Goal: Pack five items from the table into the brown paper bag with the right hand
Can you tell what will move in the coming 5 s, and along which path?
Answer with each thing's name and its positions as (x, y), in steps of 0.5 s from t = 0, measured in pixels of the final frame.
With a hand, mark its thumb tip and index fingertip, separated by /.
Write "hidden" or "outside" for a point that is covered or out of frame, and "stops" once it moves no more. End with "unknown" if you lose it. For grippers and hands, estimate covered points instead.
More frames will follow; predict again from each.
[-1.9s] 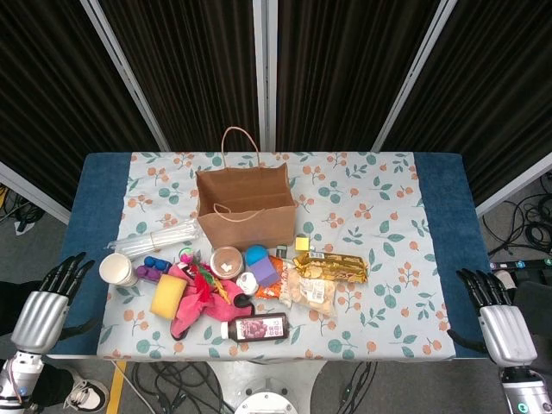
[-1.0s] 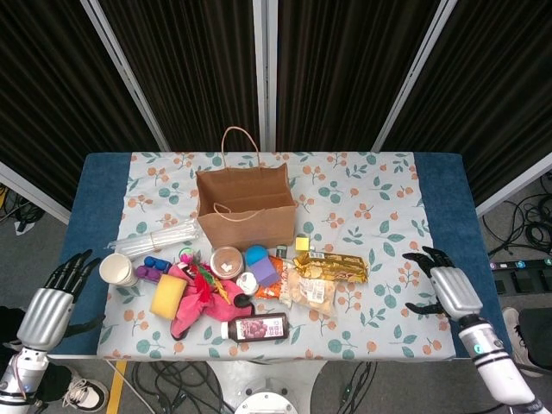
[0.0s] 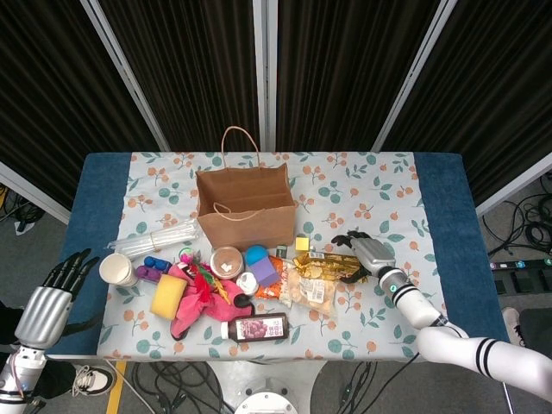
gold foil snack packet: (331, 267) (331, 267) (336, 253) (316, 200) (261, 180) (228, 183) (221, 208) hidden hidden hidden hidden
brown paper bag: (246, 206) (246, 206) (246, 206) (246, 206) (246, 206) (245, 207) (234, 207) (231, 201) stops
left robot hand: (103, 315)/(98, 258) (103, 316)/(100, 258) (104, 317)/(101, 260) (101, 314)/(98, 257) (98, 312)/(93, 254) (95, 309)/(88, 251) (94, 309)/(86, 250) (97, 310)/(90, 251) (100, 311)/(95, 251) (100, 314)/(96, 254) (96, 315)/(90, 256)
right robot hand: (340, 279)/(332, 241) (337, 274)/(333, 254) (344, 262)/(341, 239) (329, 214)/(323, 186) (278, 194)/(265, 162) (246, 197)/(229, 162) (245, 204)/(224, 160) (257, 186)/(238, 138) (329, 223)/(320, 174) (339, 299)/(335, 251) (318, 310)/(317, 257)

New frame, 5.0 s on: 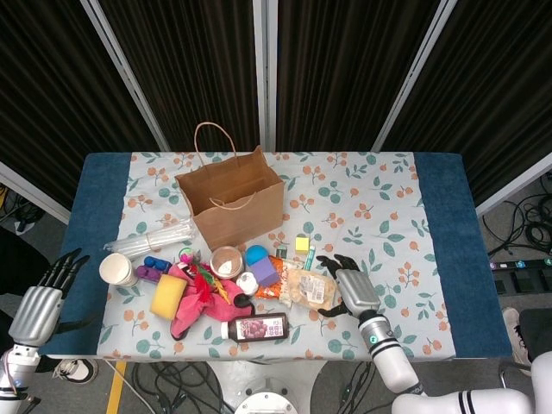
clear bag of chips: (311, 291) (311, 291) (309, 289) (316, 257) (281, 185) (232, 159) (224, 168) (232, 197) (235, 204) stops
right robot hand: (318, 310)/(317, 257) (319, 315)/(321, 261) (318, 308)/(317, 274) (327, 278)/(322, 244) (296, 212)/(290, 171) (248, 183)/(242, 143) (233, 182)/(227, 138) (240, 174)/(235, 124) (301, 223)/(295, 177) (322, 276)/(310, 236) (285, 285)/(269, 247)

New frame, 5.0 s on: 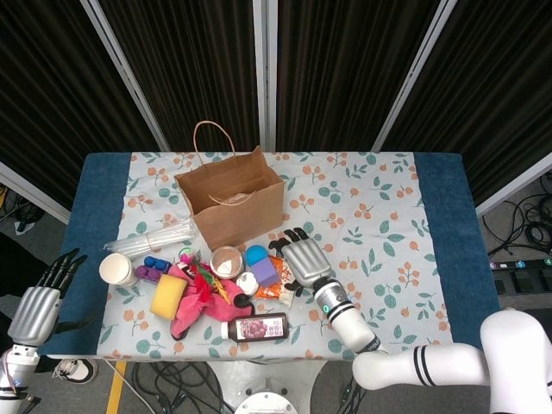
purple cube: (265, 272) (265, 272) (265, 273) (268, 273) (259, 250) (249, 199) (239, 172) (227, 192) (223, 190) stops
right robot hand: (285, 285)/(269, 247) (268, 287)/(252, 248) (267, 288)/(252, 252) (268, 285)/(258, 258) (259, 263)/(250, 236) (248, 213)/(241, 183) (235, 180)/(228, 141) (240, 193)/(229, 144) (287, 224)/(276, 175) (314, 289)/(294, 246) (299, 333)/(276, 295)

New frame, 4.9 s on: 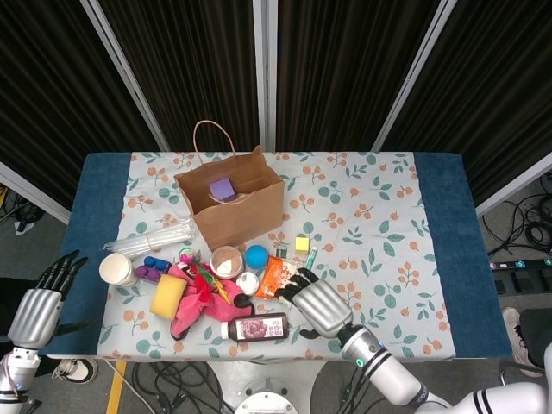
grape juice bottle: (255, 328) (255, 328) (255, 328) (255, 328) (255, 328) (253, 326) (257, 318) (269, 303) (275, 292) (282, 275) (288, 240)
right robot hand: (300, 332)/(276, 293) (294, 339)/(275, 300) (281, 343)/(265, 304) (273, 345)/(255, 308) (269, 345)/(252, 309) (267, 342)/(251, 308) (269, 332)/(256, 301) (277, 318)/(265, 286) (280, 309)/(268, 275) (286, 295)/(276, 259) (294, 267)/(285, 223)

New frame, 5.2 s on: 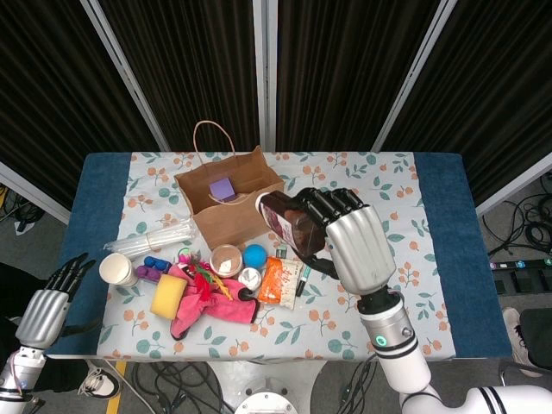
purple cube: (222, 190) (222, 190) (222, 190) (222, 190) (222, 190) (222, 190) (222, 190) (210, 210) stops
grape juice bottle: (291, 222) (258, 177) (236, 176) (231, 175) (229, 176) (229, 175) (234, 175) (246, 223) hidden hidden hidden
left robot hand: (100, 320)/(95, 260) (97, 316)/(91, 256) (95, 312)/(88, 254) (91, 312)/(83, 253) (88, 312)/(78, 252) (88, 311)/(79, 251) (89, 311)/(79, 252) (89, 310)/(79, 251) (93, 309)/(84, 250) (98, 306)/(91, 248) (98, 308)/(90, 250)
right robot hand: (298, 253)/(289, 204) (260, 204)/(250, 155) (233, 197)/(227, 155) (225, 195)/(221, 155) (220, 194)/(218, 155) (221, 193)/(219, 154) (221, 190)/(219, 151) (223, 189)/(218, 148) (216, 178)/(209, 135) (327, 216)/(323, 172) (354, 273)/(347, 232)

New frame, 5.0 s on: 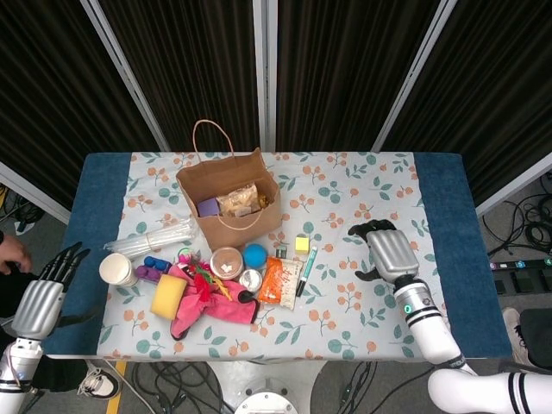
small yellow cube: (302, 244) (302, 244) (302, 244) (302, 244) (302, 244) (302, 244) (301, 241) (303, 214) (285, 171) (242, 207) hidden
left robot hand: (98, 308)/(90, 250) (97, 310)/(89, 251) (92, 310)/(83, 250) (90, 310)/(80, 250) (91, 309)/(80, 249) (90, 309)/(80, 248) (88, 309)/(78, 249) (90, 310)/(80, 249) (91, 309)/(80, 248) (89, 307)/(78, 248) (98, 309)/(90, 250)
right robot hand: (355, 273)/(348, 233) (330, 260)/(326, 226) (312, 252)/(309, 224) (303, 249)/(299, 228) (301, 249)/(298, 229) (301, 251)/(298, 230) (300, 249)/(298, 231) (301, 223)/(300, 204) (283, 180)/(282, 151) (247, 202)/(246, 144) (325, 222)/(328, 154)

